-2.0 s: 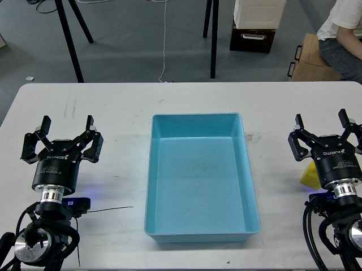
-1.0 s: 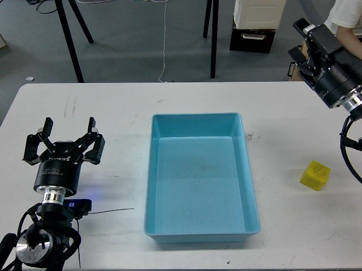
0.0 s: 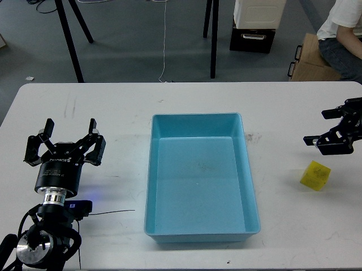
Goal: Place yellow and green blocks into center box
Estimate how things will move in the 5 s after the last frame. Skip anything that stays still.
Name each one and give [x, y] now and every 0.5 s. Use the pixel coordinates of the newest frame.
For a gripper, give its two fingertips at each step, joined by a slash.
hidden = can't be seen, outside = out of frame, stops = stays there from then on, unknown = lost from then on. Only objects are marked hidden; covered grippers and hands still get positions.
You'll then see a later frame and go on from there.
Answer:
yellow block: [316, 176] [316, 176] [316, 176] [316, 176] [317, 173] [303, 99] [217, 119] [196, 148] [195, 163] [194, 178] [194, 178]
left gripper: [50, 120]/[93, 119] [51, 120]/[93, 119] [51, 121]/[93, 120] [51, 121]/[93, 121] [51, 123]/[93, 122] [51, 123]/[93, 122] [49, 122]/[91, 121] [48, 119]/[90, 119] [47, 117]/[90, 116] [45, 113]/[88, 113] [35, 97]/[70, 99]
right gripper: [305, 140]/[323, 114] [326, 174]/[342, 148] [316, 187]/[330, 162] [310, 187]/[322, 164] [314, 181]/[325, 163] [298, 108]/[312, 90] [217, 130]/[223, 106] [194, 155]/[198, 128] [188, 164]/[193, 135] [179, 169]/[186, 138] [190, 108]/[203, 86]

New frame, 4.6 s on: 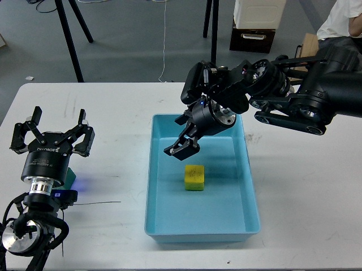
green block: [60, 178] [60, 178] [60, 178] [60, 178] [60, 178] [60, 178] [60, 178] [60, 178] [61, 179] [62, 175] [68, 143]
left gripper: [38, 107]/[83, 110] [34, 94]/[67, 96] [30, 80]/[51, 81] [33, 88]/[48, 91] [46, 143]/[69, 157] [33, 161]/[56, 180] [31, 156]/[55, 175] [39, 164]/[60, 183] [50, 164]/[70, 184] [56, 163]/[73, 179] [62, 130]/[79, 147]
right gripper: [165, 151]/[176, 121] [197, 96]/[211, 77] [228, 41]/[246, 33] [252, 0]/[271, 0] outside outside outside outside outside outside outside

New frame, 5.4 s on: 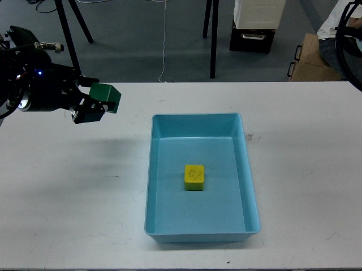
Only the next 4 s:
green block: [105, 98] [205, 128] [208, 162] [199, 168] [197, 169] stops
left gripper: [98, 82]/[115, 106] [203, 109]/[212, 140] [209, 146]/[216, 175] [200, 152]/[208, 179] [200, 140]/[210, 168] [200, 120]/[216, 149] [108, 32]/[128, 57] [17, 27]/[64, 52] [27, 80]/[74, 94]
right gripper: outside outside outside outside outside outside [249, 0]/[288, 0] [266, 25]/[311, 21] [290, 74]/[337, 60]

